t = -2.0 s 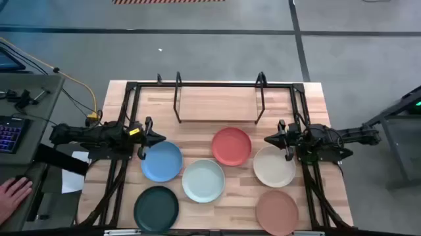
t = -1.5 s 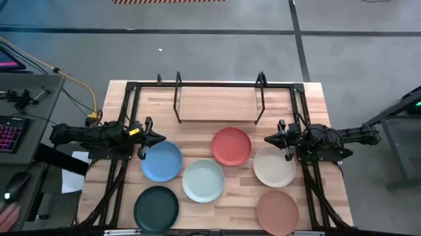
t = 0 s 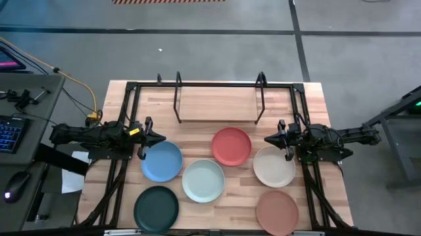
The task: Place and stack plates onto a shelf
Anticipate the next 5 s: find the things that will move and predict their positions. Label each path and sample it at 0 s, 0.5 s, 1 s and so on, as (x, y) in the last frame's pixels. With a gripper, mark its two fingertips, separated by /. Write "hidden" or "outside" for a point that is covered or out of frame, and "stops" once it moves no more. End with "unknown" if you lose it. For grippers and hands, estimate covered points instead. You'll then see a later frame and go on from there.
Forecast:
red plate: (231, 146) (231, 146) (231, 146) (231, 146) (231, 146) (231, 146) (231, 147) (231, 133) (232, 117) (235, 105) (237, 101)
robot's right gripper: (265, 140)/(265, 140) (265, 140)/(265, 140) (274, 116)/(274, 116) (256, 113)/(257, 113) (245, 139)/(251, 137) (246, 140)/(253, 138) (247, 143)/(249, 143) (246, 135)/(246, 135) (251, 122)/(251, 122) (250, 116)/(250, 116) (249, 114)/(249, 114)

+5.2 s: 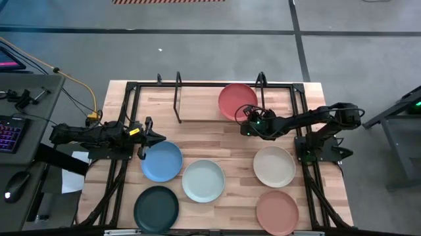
robot's left gripper: (166, 139)/(166, 139) (166, 139)/(166, 139) (166, 139)/(166, 139) (166, 139)/(166, 139) (166, 139)/(166, 139) (166, 139)/(166, 139) (166, 139)/(166, 139) (162, 132)/(162, 132) (165, 116)/(164, 117) (156, 136)/(160, 140) (146, 143)/(151, 147)
robot's right gripper: (250, 114)/(250, 114) (252, 115)/(252, 115) (252, 116)/(252, 116) (250, 114)/(252, 117) (251, 115)/(254, 118) (234, 139)/(237, 137) (233, 140)/(235, 137) (240, 136)/(241, 132) (247, 126)/(248, 122) stops

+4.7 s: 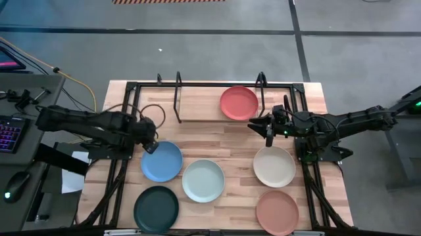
blue plate: (161, 161) (161, 161) (161, 161) (176, 152) (198, 137) (201, 122) (199, 106) (200, 104) (202, 103) stops
robot's left gripper: (146, 139)/(151, 143) (148, 143)/(153, 146) (151, 145)/(153, 147) (157, 141)/(157, 141) (182, 135)/(182, 135) (189, 133)/(189, 133) (187, 119)/(187, 119) (185, 114)/(185, 114) (186, 114)/(188, 112) (191, 111)/(194, 109) (203, 104)/(205, 106)
robot's right gripper: (248, 125)/(250, 121) (248, 125)/(250, 121) (248, 124)/(250, 120) (249, 124)/(250, 120) (249, 123)/(250, 120) (249, 124)/(251, 120) (249, 124)/(251, 121) (249, 124)/(251, 121) (249, 124)/(251, 120) (249, 122)/(250, 118) (254, 103)/(256, 101)

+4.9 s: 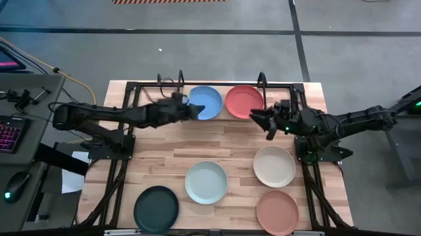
robot's left gripper: (202, 106)/(204, 106) (174, 94)/(172, 98) (170, 95)/(169, 99) (170, 94)/(169, 98) (170, 93)/(169, 96) (170, 93)/(169, 96) (171, 93)/(169, 96) (171, 93)/(169, 96) (171, 93)/(169, 96) (171, 93)/(169, 96) (166, 93)/(164, 96)
robot's right gripper: (250, 113)/(252, 109) (278, 75)/(279, 74) (291, 91)/(291, 91) (275, 99)/(275, 99) (268, 100)/(268, 100) (263, 101)/(263, 101) (261, 102)/(261, 102) (261, 101)/(261, 101) (260, 101)/(260, 101) (260, 100)/(260, 100) (273, 85)/(273, 85)

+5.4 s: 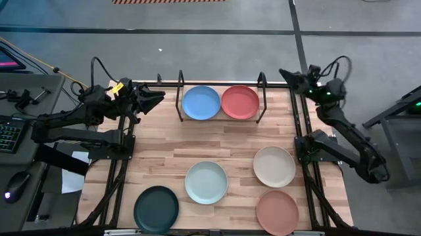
robot's left gripper: (165, 93)/(164, 97) (168, 98)/(168, 101) (168, 97)/(168, 101) (168, 97)/(168, 101) (171, 98)/(171, 101) (171, 98)/(171, 102) (171, 98)/(171, 102) (171, 98)/(171, 102) (171, 99)/(171, 102) (168, 160)/(167, 163) (158, 180)/(157, 185)
robot's right gripper: (279, 71)/(279, 71) (267, 92)/(267, 92) (261, 100)/(261, 100) (254, 101)/(254, 101) stops

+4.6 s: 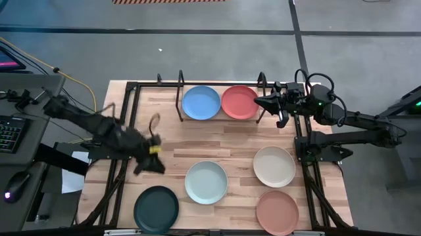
dark green plate: (156, 209) (156, 209) (156, 209) (156, 208) (156, 206) (155, 204) (179, 179) (204, 125) (209, 100) (207, 98) (211, 92)
robot's left gripper: (164, 170)/(164, 173) (158, 181)/(158, 186) (158, 180)/(157, 185) (158, 183)/(157, 188) (158, 184)/(158, 188) (157, 184)/(157, 184) (168, 159)/(168, 159) (199, 103)/(199, 103) (186, 90)/(186, 90) (188, 91)/(188, 91) (191, 86)/(191, 86)

